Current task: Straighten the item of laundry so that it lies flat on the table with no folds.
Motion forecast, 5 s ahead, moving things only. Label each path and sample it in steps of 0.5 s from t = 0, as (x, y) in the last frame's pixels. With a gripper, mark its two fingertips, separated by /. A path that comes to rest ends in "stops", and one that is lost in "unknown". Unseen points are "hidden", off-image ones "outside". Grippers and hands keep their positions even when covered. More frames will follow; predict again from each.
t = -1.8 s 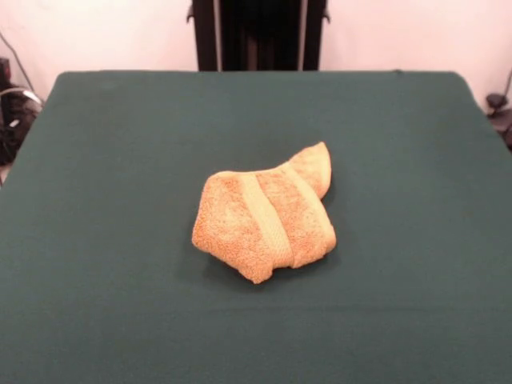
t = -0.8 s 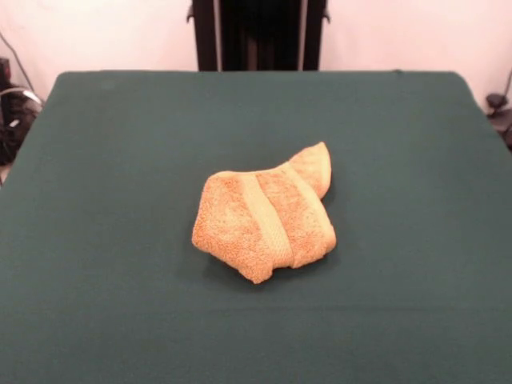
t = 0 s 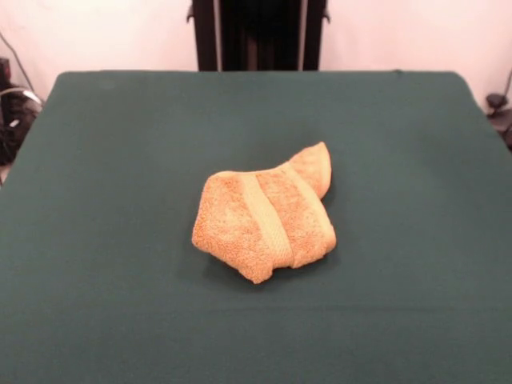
gripper: outside (264, 57)/(237, 53) (231, 84)/(208, 84) (266, 91)/(243, 94) (326, 111)/(304, 115) (335, 122)/(311, 125) (337, 131)/(312, 132) (360, 110)/(331, 111) (351, 152)/(321, 152) (320, 201)/(291, 201) (320, 204)/(291, 203)

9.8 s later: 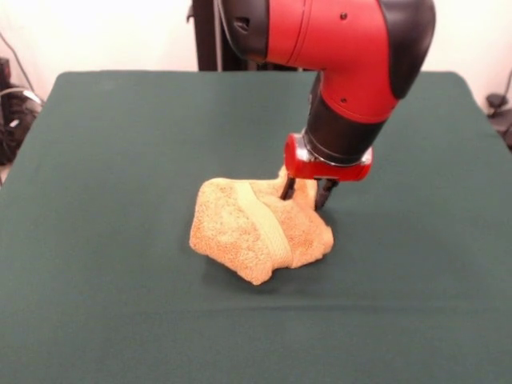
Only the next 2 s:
orange towel: (259, 224) (255, 225) (248, 225) (208, 228) (186, 229)
gripper: (311, 206)/(291, 205) (294, 205)/(293, 205) (293, 205)/(292, 205) (260, 210)/(259, 210) (231, 209)/(213, 206)

